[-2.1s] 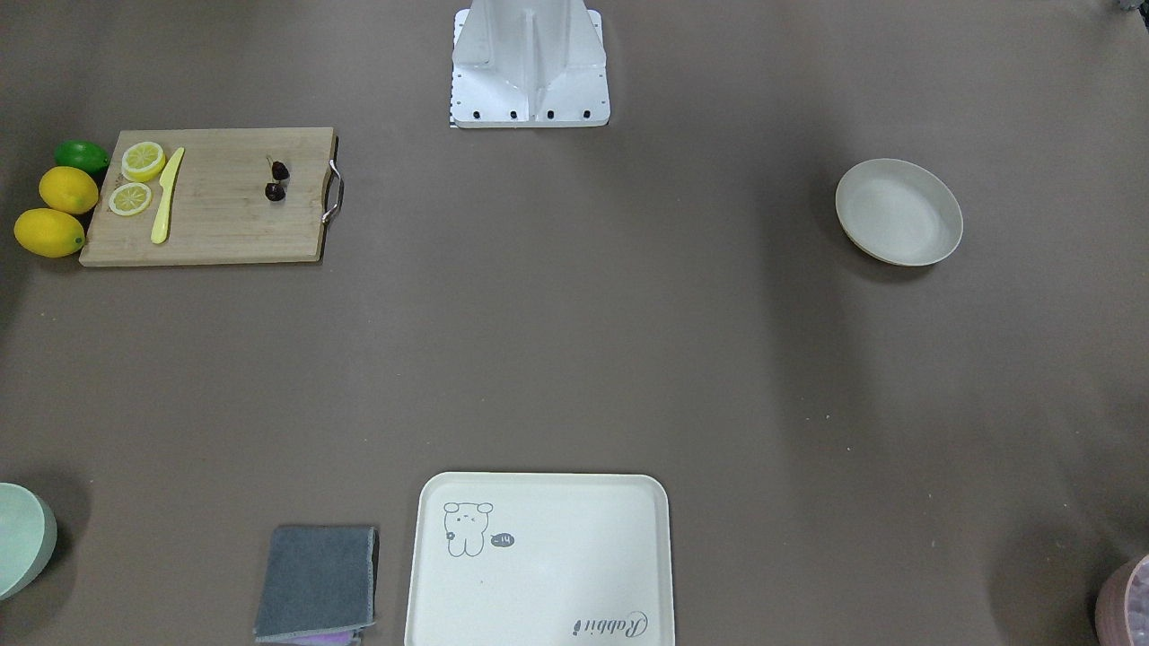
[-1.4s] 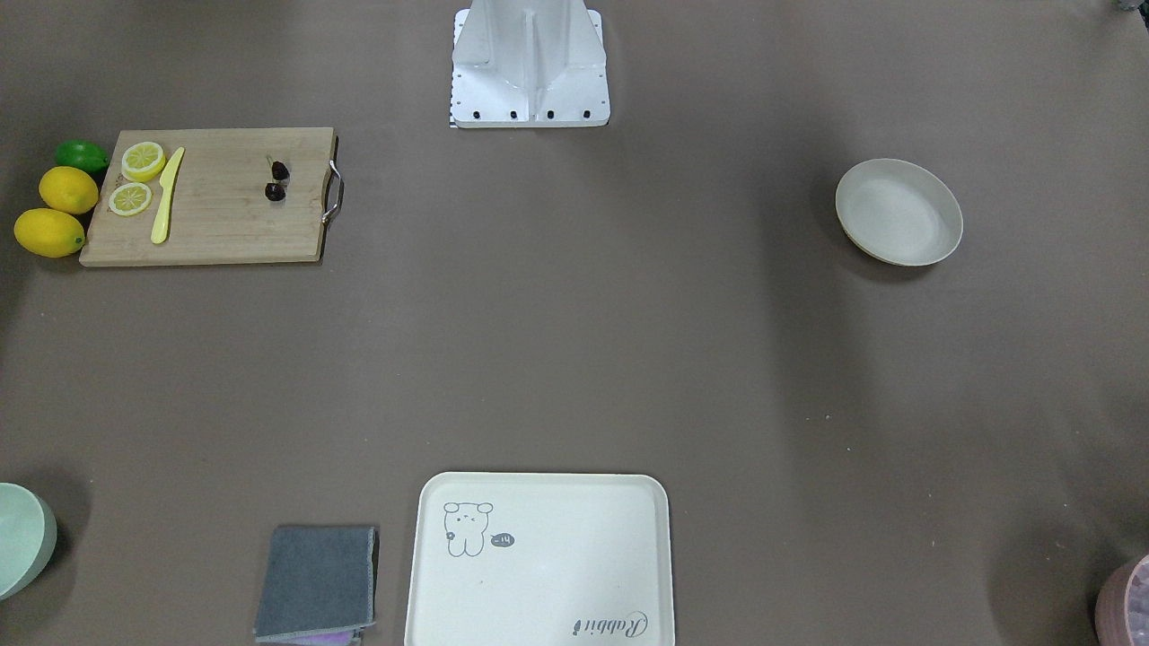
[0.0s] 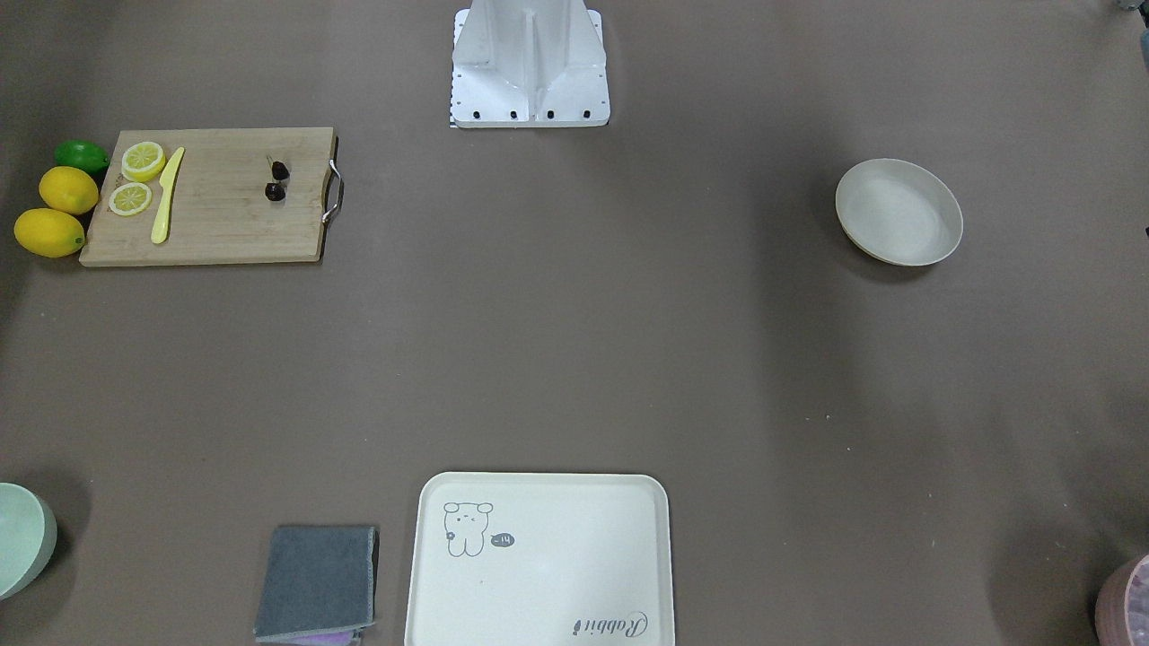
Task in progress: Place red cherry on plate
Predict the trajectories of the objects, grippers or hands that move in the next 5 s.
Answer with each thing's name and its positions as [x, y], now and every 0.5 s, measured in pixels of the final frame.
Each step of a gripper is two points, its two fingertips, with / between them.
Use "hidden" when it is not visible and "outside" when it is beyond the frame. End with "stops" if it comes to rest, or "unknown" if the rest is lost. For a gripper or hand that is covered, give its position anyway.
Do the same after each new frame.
round cream plate: [899, 212] [899, 212] [899, 212] [899, 212] [897, 213] [894, 215] [880, 222] [789, 329] [683, 351] [605, 324] [539, 282]
robot's left gripper: outside/[1147, 238] [1106, 252]/[1049, 236] [1011, 246]/[962, 227] [982, 238]/[940, 218] [960, 234]/[947, 228] [947, 232]/[946, 231] [935, 240]/[933, 239] [865, 329]/[863, 329] [712, 342]/[710, 342] [631, 294]/[629, 294] [606, 274]/[603, 274]

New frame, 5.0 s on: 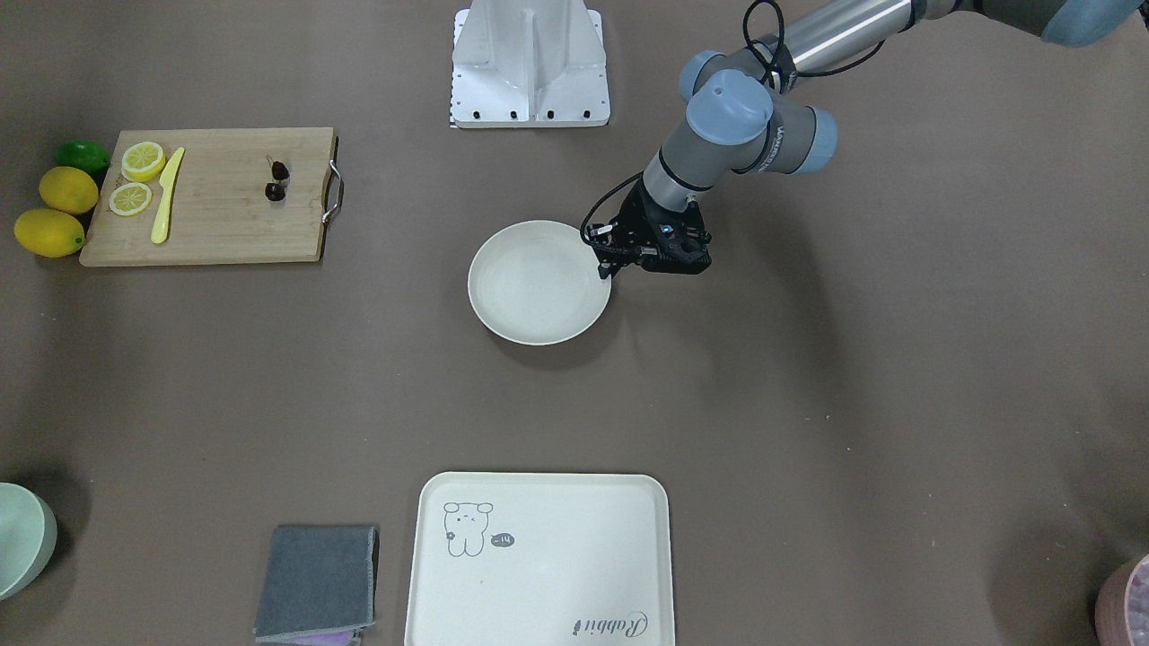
pair of dark red cherries: [276, 181] [276, 181] [276, 181] [276, 181] [276, 181] [277, 180] [278, 179] [277, 179] [274, 181] [302, 186] [343, 193]
robot's left gripper: [606, 274]/[603, 274] [624, 281]/[595, 281] [691, 323]/[635, 324] [759, 352]/[695, 348] [778, 356]/[714, 352] [778, 355]/[714, 352] [778, 356]/[714, 352] [778, 356]/[714, 352] [778, 355]/[714, 351] [779, 356]/[715, 352] [794, 357]/[730, 354]
robot's right gripper: outside outside [123, 194]/[58, 189] [257, 195]/[198, 189] [299, 172]/[242, 168] [281, 171]/[235, 168] [269, 174]/[248, 172] [272, 172]/[253, 170] [264, 174]/[263, 174] [262, 170]/[262, 170] [286, 167]/[286, 167]

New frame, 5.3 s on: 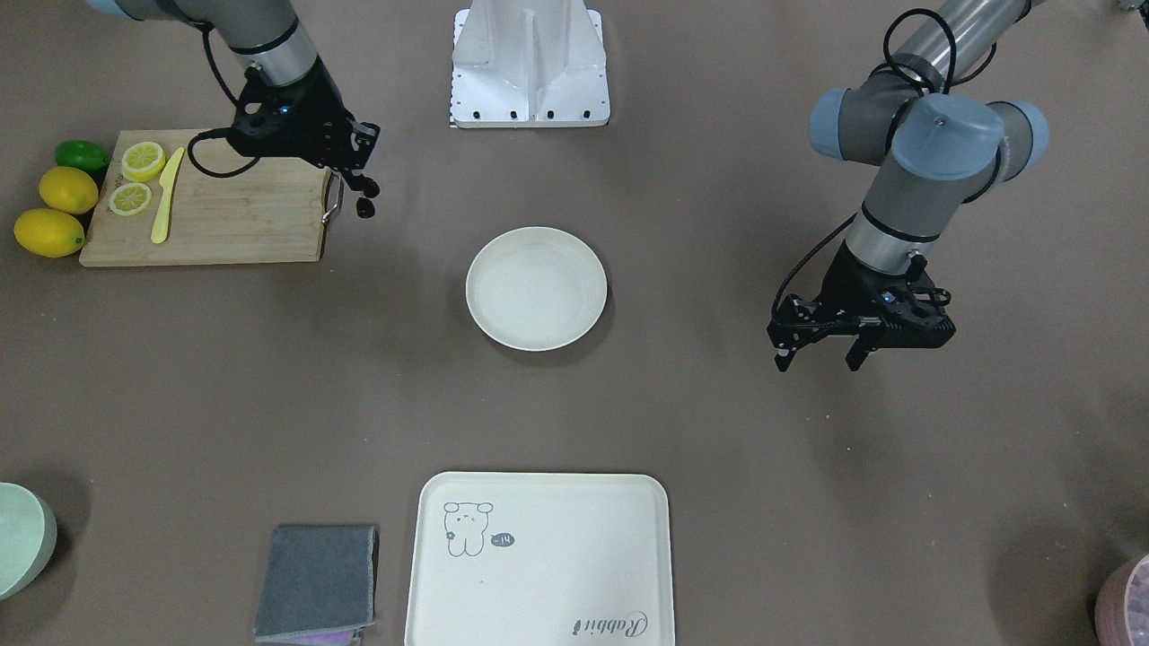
pair of dark red cherries: [366, 197] [469, 245] [522, 270] [536, 278] [546, 284] stops
robot's left gripper: [842, 366]/[777, 365] [906, 373]/[838, 371] [915, 372]/[847, 369] [916, 371]/[848, 369] [952, 364]/[882, 355] [1091, 348]/[1013, 331] outside/[1126, 299] outside/[1141, 283] outside outside outside
robot's right gripper: [353, 187]/[352, 187] [472, 237]/[472, 237] [524, 264]/[524, 264] [538, 273]/[530, 273] [505, 282]/[457, 278] [336, 314]/[264, 314] [66, 305]/outside outside outside outside outside

